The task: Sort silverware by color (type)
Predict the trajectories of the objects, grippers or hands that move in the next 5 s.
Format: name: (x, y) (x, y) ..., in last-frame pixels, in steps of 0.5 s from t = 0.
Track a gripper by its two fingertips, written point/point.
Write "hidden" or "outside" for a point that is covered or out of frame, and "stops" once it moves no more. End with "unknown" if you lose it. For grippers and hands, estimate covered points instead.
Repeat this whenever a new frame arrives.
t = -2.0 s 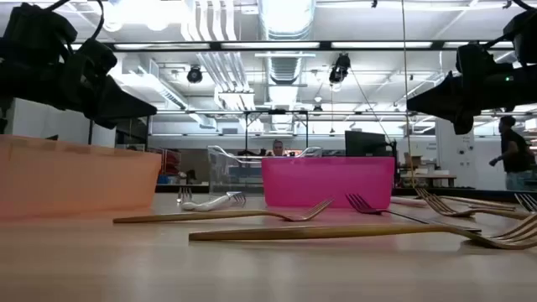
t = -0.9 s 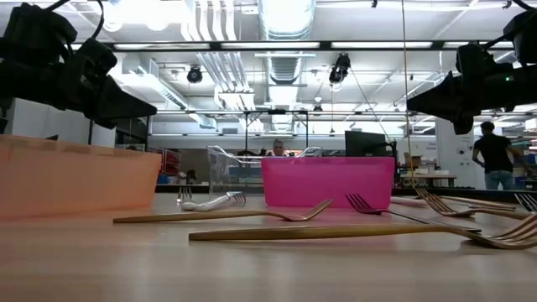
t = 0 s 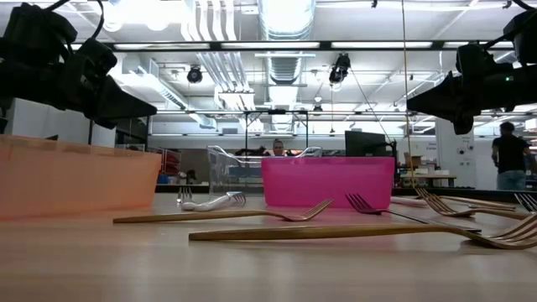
robot's left gripper: (155, 112)/(155, 112) (155, 112)/(155, 112) (159, 96)/(159, 96) (161, 92)/(161, 92) (165, 79)/(165, 79) (166, 25)/(166, 25) outside (197, 18)/(197, 18) outside outside outside
robot's right gripper: (407, 119)/(407, 121) (407, 119)/(407, 121) (407, 119)/(407, 121) (407, 119)/(407, 121) (406, 117)/(407, 118) (406, 116)/(407, 118) (405, 110)/(405, 113) (404, 103)/(404, 105) (405, 111)/(406, 113) (407, 119)/(407, 121) (407, 119)/(407, 121)

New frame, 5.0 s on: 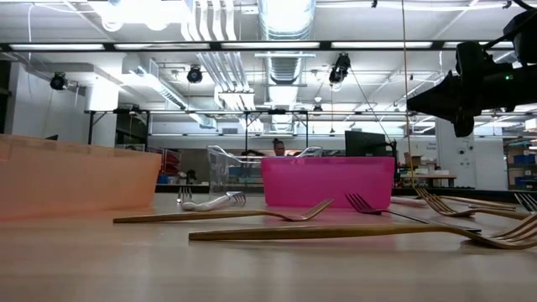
silver fork: hidden hidden hidden hidden hidden hidden hidden (29, 10) (124, 20) (207, 40) (239, 70)
robot's left gripper: outside outside outside outside outside outside outside outside (143, 4)/(143, 4) (236, 39)/(236, 39) (256, 72)/(256, 72)
robot's right gripper: (407, 119)/(407, 121) (407, 119)/(407, 121) (407, 119)/(407, 121) (407, 119)/(407, 121) (407, 120)/(408, 121) (407, 120)/(408, 121) (407, 120)/(408, 121) (407, 120)/(408, 121) (406, 114)/(406, 115) (403, 74)/(403, 77) (393, 73)/(394, 75)

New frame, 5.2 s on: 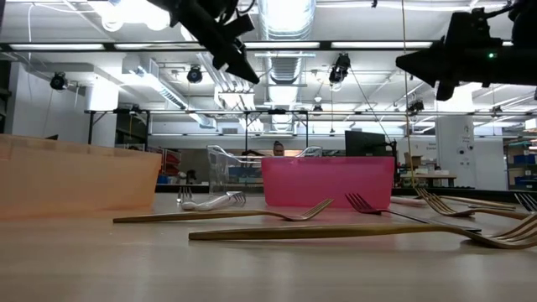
silver fork: (252, 82) (254, 96) (262, 111) (264, 132) (264, 144) (264, 145) (265, 148) (266, 151) (267, 154) stops
robot's left gripper: (257, 81)/(257, 81) (256, 94)/(256, 94) (265, 104)/(265, 104) (267, 129)/(267, 129) (262, 143)/(262, 143) (261, 145)/(261, 145) (261, 146)/(261, 146) (262, 147)/(262, 147) (262, 152)/(262, 152) stops
robot's right gripper: (388, 74)/(389, 76) (376, 66)/(377, 68) (364, 73)/(365, 74) (361, 65)/(362, 66) (362, 67)/(363, 67) (362, 69)/(363, 69) (363, 71)/(364, 71) stops

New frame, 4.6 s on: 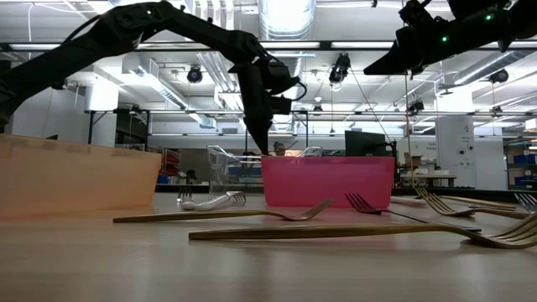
silver fork: (268, 154) (268, 156) (266, 160) (264, 165) (262, 171) (265, 172) (264, 177) (264, 180) (264, 183) (264, 186) (264, 189)
robot's left gripper: (264, 152)/(264, 152) (263, 154)/(263, 154) (260, 159)/(260, 159) (261, 162)/(261, 162) (260, 169)/(260, 169) (269, 168)/(269, 168) (269, 173)/(269, 173) (264, 178)/(264, 178) stops

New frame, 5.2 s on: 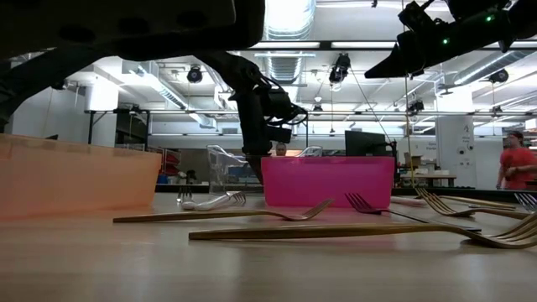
robot's left gripper: (262, 182)/(262, 182) (273, 162)/(273, 162) (281, 134)/(281, 134) (276, 91)/(276, 91) (261, 75)/(261, 75) (227, 50)/(227, 50) (208, 39)/(208, 39) (210, 62)/(210, 62) (201, 69)/(201, 69) (200, 75)/(200, 75) (200, 75)/(200, 75)
robot's right gripper: (364, 76)/(365, 76) (364, 76)/(365, 76) (363, 66)/(363, 67) (363, 68)/(364, 68) (362, 67)/(363, 68) (364, 106)/(366, 108) (405, 126)/(408, 128) (452, 127)/(455, 128) (477, 123)/(481, 123) (508, 110)/(513, 111) (513, 114)/(520, 115)

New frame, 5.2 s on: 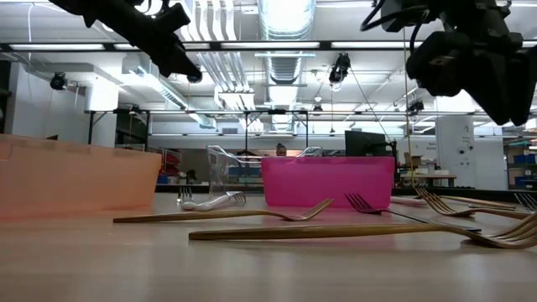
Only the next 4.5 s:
robot's right gripper: (509, 122)/(526, 122) (530, 140)/outside outside outside outside outside outside outside outside outside

